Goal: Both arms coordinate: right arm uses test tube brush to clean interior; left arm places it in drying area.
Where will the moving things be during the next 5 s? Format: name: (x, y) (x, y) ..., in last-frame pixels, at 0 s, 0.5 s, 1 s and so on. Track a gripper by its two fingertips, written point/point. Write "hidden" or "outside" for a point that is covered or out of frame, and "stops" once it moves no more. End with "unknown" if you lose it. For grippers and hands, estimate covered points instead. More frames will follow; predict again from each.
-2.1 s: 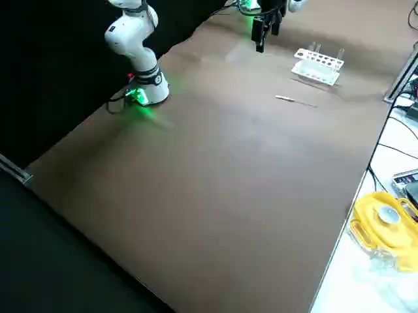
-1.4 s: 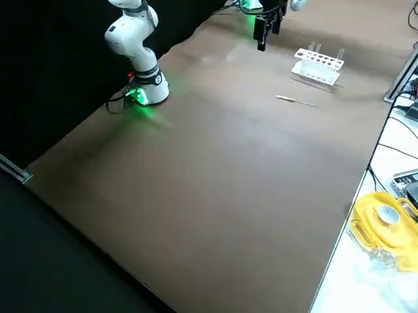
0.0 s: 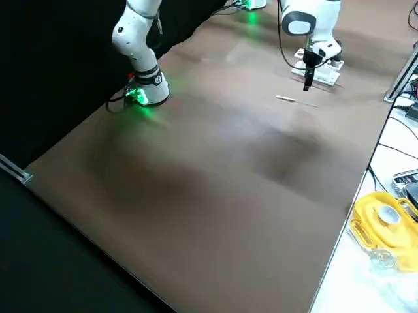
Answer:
thin test tube brush: (295, 101) (295, 101) (295, 101) (296, 101) (296, 99) (296, 96) (298, 94) (302, 91) (311, 75) (321, 57) hidden
left gripper: (306, 91)/(310, 78) (305, 101)/(309, 92) (305, 104)/(308, 98) (305, 104)/(307, 101) (305, 101)/(306, 99) (305, 98)/(306, 95) (307, 92)/(308, 89) (310, 83)/(311, 81) (317, 64)/(319, 62) (325, 44)/(326, 42) (332, 33)/(333, 31)

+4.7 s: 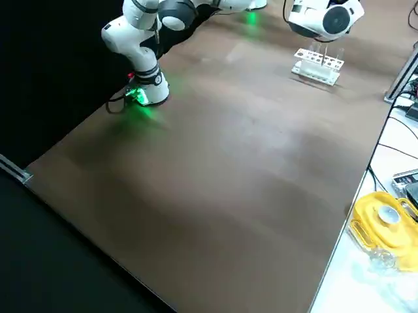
left gripper: (329, 35)/(330, 33) (334, 31)/(336, 29) (340, 26)/(342, 25) (344, 25)/(346, 24) (343, 28)/(345, 27) (342, 30)/(344, 30) (342, 31)/(344, 31) (341, 33)/(343, 32) (341, 34)/(343, 34) (341, 37)/(343, 36) (340, 40)/(342, 39)

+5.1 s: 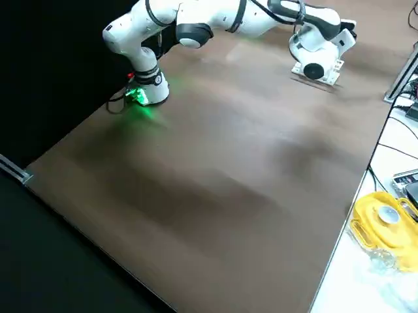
left gripper: (340, 40)/(342, 40) (339, 44)/(341, 43) (338, 48)/(340, 47) (337, 49)/(339, 48) (338, 47)/(340, 46) (339, 44)/(341, 44) (340, 42)/(342, 41) (342, 36)/(344, 36) (337, 43)/(339, 42) (329, 55)/(331, 54) (322, 67)/(324, 66)

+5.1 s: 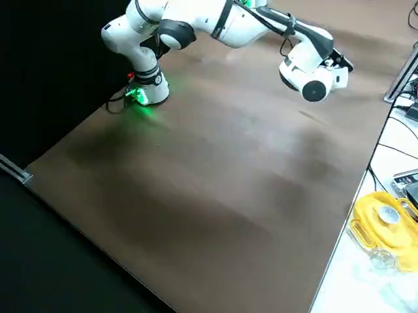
thin test tube brush: hidden hidden (302, 85) (302, 93) (301, 97) (300, 100) stops
left gripper: (321, 68)/(323, 67) (317, 78)/(318, 77) (313, 88)/(314, 86) (310, 98)/(312, 96) (307, 104)/(311, 99) (304, 108)/(310, 98) (300, 112)/(310, 97) (294, 77)/(301, 63) (287, 43)/(293, 29) (279, 30)/(284, 16) (270, 31)/(274, 18)
right gripper: outside outside (336, 37)/(355, 44) (329, 46)/(348, 52) (328, 51)/(345, 56) (329, 54)/(342, 58) (331, 56)/(340, 59) (332, 56)/(340, 59) (332, 57)/(339, 59) stops

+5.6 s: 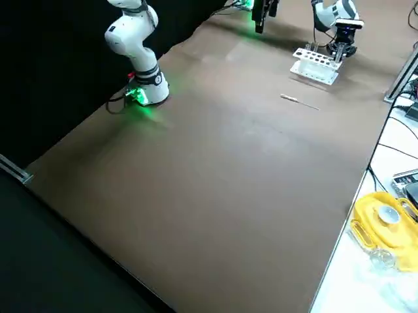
clear glass test tube: (338, 58) (351, 41) (363, 27) (365, 27) (365, 25) (362, 18) (360, 13) (359, 15) (358, 17) (359, 24) (361, 32)
left gripper: (259, 33)/(263, 19) (256, 37)/(261, 24) (254, 42)/(259, 28) stops
right gripper: (336, 53)/(342, 55) (348, 41)/(354, 43) (358, 30)/(364, 31) (366, 30)/(368, 26) (369, 29)/(370, 22) (364, 28)/(367, 23) (358, 28)/(365, 24) (355, 30)/(362, 28) (352, 32)/(358, 32) (353, 36)/(360, 37) (356, 40)/(362, 42)

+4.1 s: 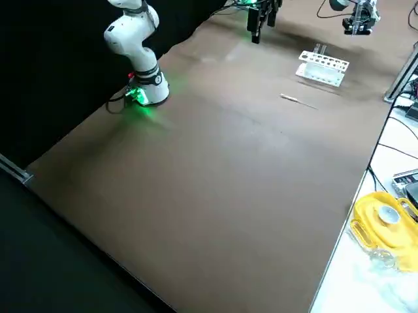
clear glass test tube: (358, 17) (360, 25) (361, 33) (360, 36) (355, 39) (350, 41) (348, 44) (346, 46) stops
right gripper: (351, 32)/(358, 33) (354, 37)/(360, 37) (356, 41)/(362, 42) (354, 44)/(361, 45) (349, 45)/(356, 47) (345, 47)/(351, 48) (342, 49)/(349, 51) (341, 51)/(347, 52) stops

